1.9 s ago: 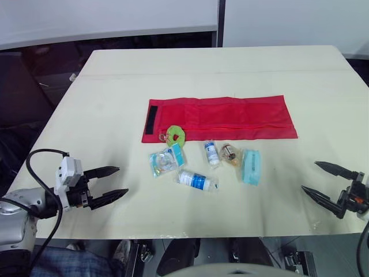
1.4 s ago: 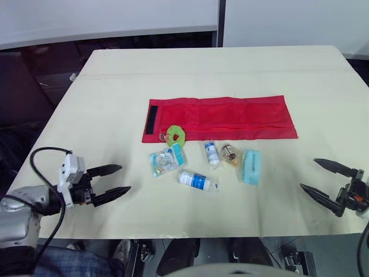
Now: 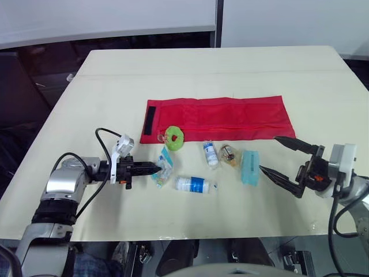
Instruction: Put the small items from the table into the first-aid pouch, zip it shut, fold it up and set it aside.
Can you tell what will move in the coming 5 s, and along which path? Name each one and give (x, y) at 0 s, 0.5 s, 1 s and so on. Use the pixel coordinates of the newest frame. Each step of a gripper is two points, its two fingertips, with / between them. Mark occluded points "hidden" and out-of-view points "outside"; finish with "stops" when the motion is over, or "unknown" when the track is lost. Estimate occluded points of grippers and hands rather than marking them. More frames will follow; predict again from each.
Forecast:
green tape ring: (174, 138) (173, 138) (173, 138) (172, 137) (171, 137) (170, 138) (170, 143) (170, 151) (168, 154) stops
clear packet with blue header: (163, 167) (197, 139) (221, 123) (232, 125) (244, 125) stops
large bandage roll with blue label: (194, 185) (195, 180) (195, 178) (194, 178) (193, 178) (192, 179) stops
bagged tan tourniquet: (229, 155) (229, 155) (229, 154) (228, 154) (227, 153) (226, 153) (225, 153) stops
light blue face mask pack: (250, 167) (250, 167) (249, 166) (248, 165) (248, 164) (247, 164) (246, 164) (245, 163) stops
left gripper: (161, 167)/(161, 169) (195, 141)/(195, 143) (219, 127)/(218, 129) (216, 129)/(219, 132) (180, 111)/(194, 118) (158, 107)/(172, 118) (158, 115)/(166, 132) (161, 120)/(168, 139) (162, 123)/(168, 137) (165, 128)/(167, 135) (168, 131)/(169, 133)
right gripper: (273, 137)/(259, 166) (248, 132)/(232, 147) (230, 129)/(220, 134) (231, 128)/(231, 131) (243, 129)/(243, 131) stops

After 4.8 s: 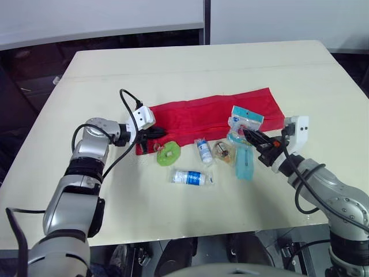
red first-aid pouch: (209, 119) (216, 119) (248, 114) (248, 115) (249, 116) (248, 117) (247, 117) (246, 117) (246, 117) stops
green tape ring: (168, 154) (173, 155) (203, 159) (202, 159) (202, 158) (201, 157) (201, 156) (200, 154) (201, 155) (202, 156) (204, 157)
clear packet with blue header: (245, 126) (243, 125) (225, 133) (219, 133) (213, 133) (210, 133) (209, 131) (208, 130) stops
large bandage roll with blue label: (190, 178) (190, 177) (189, 177) (187, 179) (185, 181) (184, 183) (184, 183) (183, 184) (183, 185) stops
small bandage roll: (205, 152) (208, 152) (214, 159) (211, 161) (208, 164) (206, 165) (206, 166) (205, 166) (205, 168) (205, 169) (205, 171)
bagged tan tourniquet: (223, 151) (224, 151) (225, 154) (223, 153) (221, 153) (219, 153) (219, 153) (218, 152) (218, 154) (218, 156) (219, 158)
light blue face mask pack: (244, 162) (244, 161) (243, 160) (239, 159) (236, 158) (233, 158) stops
left gripper: (166, 131)/(167, 133) (172, 130)/(172, 132) (206, 129)/(206, 131) (206, 129)/(206, 130) (205, 128)/(205, 130) (206, 128)/(206, 130) stops
right gripper: (243, 129)/(243, 132) (242, 129)/(242, 131) (225, 136)/(225, 138) (219, 136)/(219, 138) (213, 135)/(213, 138) (211, 134)/(211, 136) (210, 132)/(210, 134) (209, 130)/(209, 132) (210, 131)/(210, 133) (212, 133)/(211, 135) (213, 135)/(212, 137)

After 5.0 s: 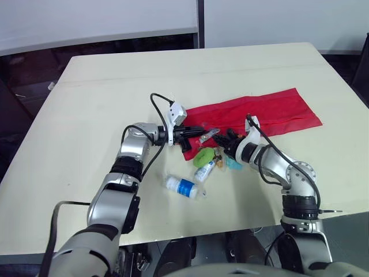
red first-aid pouch: (248, 119) (247, 119) (248, 118) (248, 118) (246, 118) (234, 116) (223, 113) (203, 116) (191, 118) stops
green tape ring: (204, 157) (204, 158) (204, 158) (204, 158) (202, 155) (193, 148) (183, 140) (163, 142) (149, 145) (147, 148) (147, 150)
clear packet with blue header: (206, 130) (204, 131) (205, 130) (205, 129) (202, 127) (190, 123) (177, 118) (155, 120) (140, 122) hidden hidden
light blue face mask pack: (233, 156) (231, 152) (234, 149) (235, 148) (235, 148) (235, 147) (235, 146) (236, 146) (237, 147) stops
left gripper: (208, 130)/(208, 132) (208, 130)/(208, 132) (207, 129)/(207, 131) (206, 128)/(206, 130) (203, 126)/(203, 128) (191, 122)/(191, 124) (179, 118)/(179, 119) (158, 125)/(158, 126) (144, 127)/(147, 132) (156, 119)/(162, 134) (181, 117)/(189, 135)
right gripper: (213, 135)/(212, 137) (207, 133)/(206, 135) (215, 132)/(214, 134) (214, 131)/(213, 133) (212, 129)/(212, 131) (225, 122)/(225, 125) (238, 116)/(237, 118) (263, 120)/(253, 134) (275, 126)/(259, 147) (270, 126)/(254, 149) (266, 127)/(249, 151)

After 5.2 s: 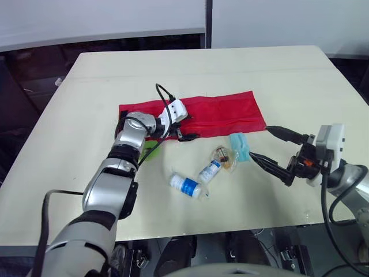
red first-aid pouch: (192, 118) (192, 118) (192, 119) (192, 119) (190, 120) (188, 124) (189, 125) (191, 125) (193, 124) (197, 123) (200, 121)
green tape ring: (147, 150) (147, 150) (147, 150) (147, 150) (144, 152) (139, 156) (137, 158) (139, 158) (140, 159) (143, 159) (146, 158)
large bandage roll with blue label: (187, 186) (187, 186) (187, 186) (188, 185) (188, 185) (189, 185) (194, 180) (201, 172) (208, 163) (251, 154) (282, 156)
small bandage roll: (210, 171) (210, 171) (210, 171) (211, 171) (211, 171) (212, 171) (213, 172) (215, 174) (217, 175) stops
left gripper: (192, 117)/(200, 136) (189, 116)/(194, 125) (189, 118)/(192, 124) (189, 122)/(190, 125) (189, 125)/(189, 127) (185, 129)/(185, 131) (184, 130)/(184, 131) (186, 129)/(186, 130) (188, 128)/(188, 129) (191, 125)/(191, 127) (194, 122)/(194, 124)
right gripper: (265, 128)/(248, 152) (277, 123)/(258, 147) (294, 126)/(281, 154) (313, 131)/(308, 165) (285, 143)/(282, 179) (223, 166)/(216, 198) (211, 170)/(204, 194) (218, 168)/(215, 181) (225, 166)/(225, 168) (270, 158)/(266, 163) (302, 162)/(292, 171)

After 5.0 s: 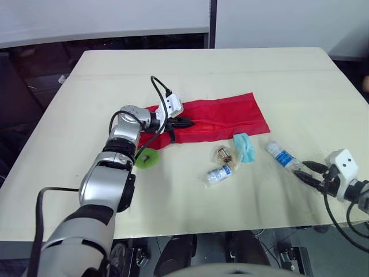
red first-aid pouch: (200, 121) (201, 121) (201, 121) (205, 120) (215, 120) (221, 121) (224, 122) (223, 122) (221, 121) (219, 121) (214, 121)
green tape ring: (146, 158) (148, 157) (148, 156) (154, 156) (164, 159) (170, 161) (172, 162) (172, 161) (171, 160) (169, 160) (166, 160)
large bandage roll with blue label: (282, 156) (286, 154) (284, 154) (260, 139) (239, 129) (229, 127) (220, 125) hidden (216, 122) hidden (203, 119)
left gripper: (194, 122)/(194, 124) (195, 123)/(195, 125) (195, 121)/(195, 123) (204, 119)/(204, 121) (218, 119)/(218, 120) (225, 120)/(225, 122) (227, 121)/(227, 123) (225, 121)/(225, 123) (223, 121)/(223, 122) (220, 121)/(220, 122) (213, 121)/(213, 122)
right gripper: (302, 162)/(292, 171) (302, 149)/(284, 164) (294, 156)/(288, 162) (270, 143)/(266, 147) (247, 133)/(244, 136) (234, 130)/(231, 133) (221, 127)/(218, 130) (222, 129)/(218, 133) (227, 130)/(225, 132) (225, 125)/(224, 127) (244, 124)/(243, 126)

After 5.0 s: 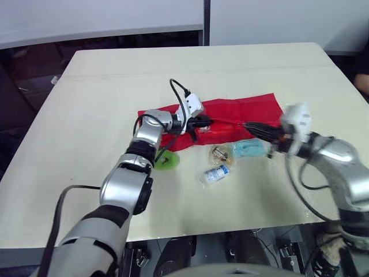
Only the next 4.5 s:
red first-aid pouch: (214, 121) (196, 121) (195, 121) (193, 121) (194, 121) (194, 121) (202, 120) (206, 119) (208, 121) (208, 122)
green tape ring: (166, 160) (146, 155) (145, 155) (144, 155) (144, 155) (145, 155) (151, 156) (154, 157) (156, 159) (155, 162)
large bandage roll with blue label: (203, 119) (182, 118) (181, 118) (181, 118) (182, 118) (182, 118) (193, 117) (198, 117) (199, 119) (200, 120)
small bandage roll: (215, 174) (215, 174) (216, 174) (217, 174) (218, 172) (220, 170) (229, 122) (222, 126) (216, 118) (215, 117)
left gripper: (213, 121)/(213, 122) (189, 121)/(189, 123) (190, 122)/(190, 124) (191, 123)/(191, 124) (192, 123)/(192, 125) (193, 124)/(193, 126) (205, 122)/(205, 124) (209, 120)/(209, 122) (210, 123)/(210, 125) (210, 123)/(210, 125)
right gripper: (244, 124)/(243, 126) (307, 124)/(306, 156) (271, 139)/(272, 172) (236, 154)/(238, 188) (228, 161)/(229, 183) (227, 166)/(227, 174) (235, 122)/(232, 128) (225, 125)/(223, 129) (216, 119)/(214, 123) (219, 132)/(217, 134)

